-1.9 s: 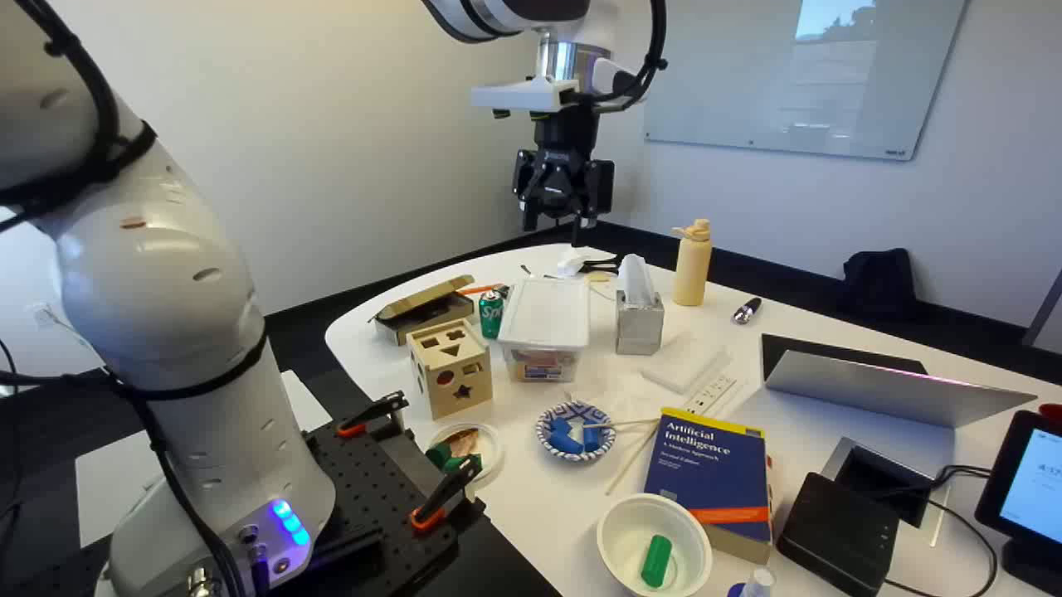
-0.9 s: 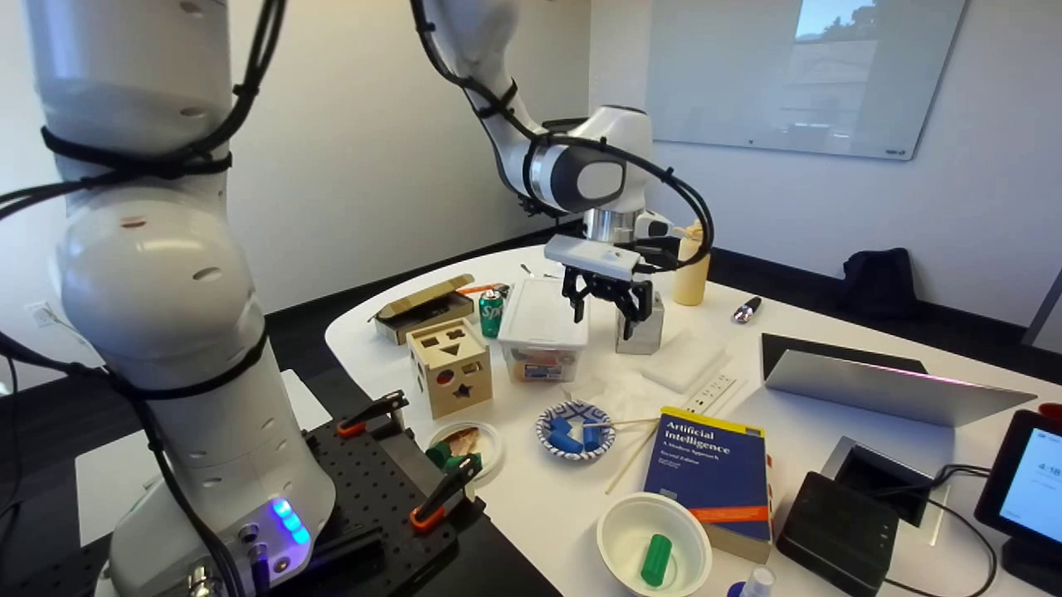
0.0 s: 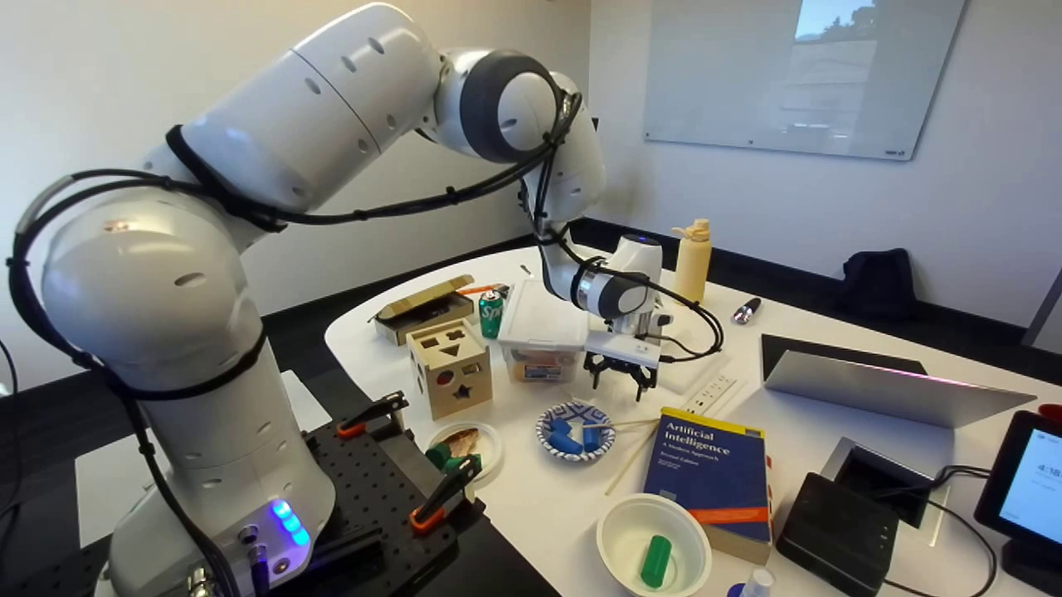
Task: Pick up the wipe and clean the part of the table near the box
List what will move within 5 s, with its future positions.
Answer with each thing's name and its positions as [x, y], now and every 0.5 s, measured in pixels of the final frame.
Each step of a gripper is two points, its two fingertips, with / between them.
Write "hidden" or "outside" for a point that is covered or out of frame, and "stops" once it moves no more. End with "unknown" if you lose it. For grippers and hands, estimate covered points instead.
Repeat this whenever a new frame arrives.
white wipe: [626, 403] [626, 403] [612, 400] [598, 396] [584, 393] [535, 416] [492, 437] [489, 447] [504, 444] [505, 436] [499, 435]
gripper: [637, 398]/[597, 387] [637, 405]/[616, 399] [632, 404]/[632, 403] [635, 384]/[634, 384] [594, 384]/[593, 384] [527, 389]/[527, 389] [501, 432]/[501, 431] [501, 440]/[501, 439] [518, 437]/[518, 436] [516, 423]/[516, 423] [511, 428]/[511, 427]

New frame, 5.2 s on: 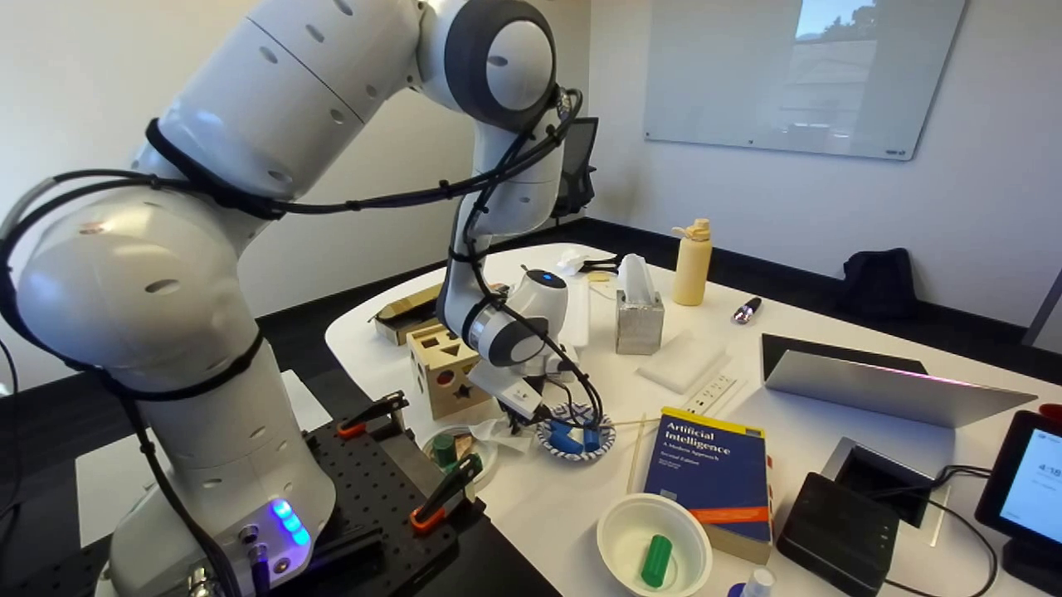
white wipe: [498, 436] [510, 438] [511, 436] [508, 433] [507, 431] [509, 432] [501, 426] [486, 421] [482, 424] stops
gripper: [515, 430]/[515, 430] [523, 431]/[523, 430] [521, 419]/[520, 419] [514, 418]/[514, 418] [519, 423]/[518, 423] [525, 422]/[524, 421] [504, 417]/[504, 417] [494, 425]/[494, 425] [501, 427]/[500, 427] [501, 421]/[501, 421] [485, 431]/[485, 431]

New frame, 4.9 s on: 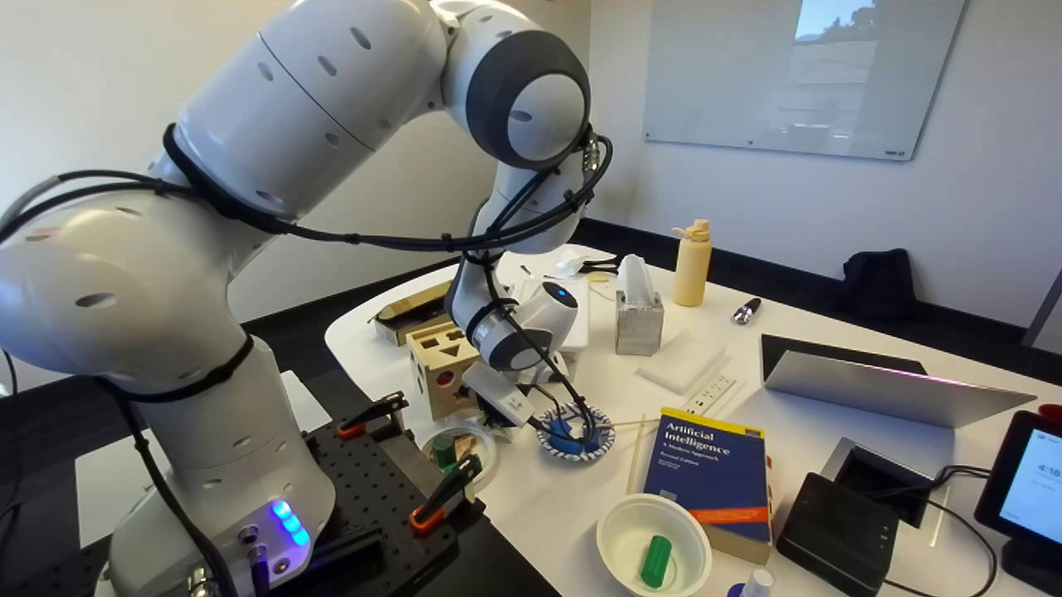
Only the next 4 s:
white wipe: [475, 428] [490, 430] [503, 433] [509, 416] [544, 368] [611, 362] [621, 394] stops
gripper: [488, 429]/[488, 428] [500, 436]/[500, 435] [512, 430]/[512, 429] [515, 416]/[515, 415] [556, 362]/[556, 362] [627, 352]/[626, 352] [630, 385]/[630, 385] [636, 386]/[630, 384] [647, 377]/[619, 371]

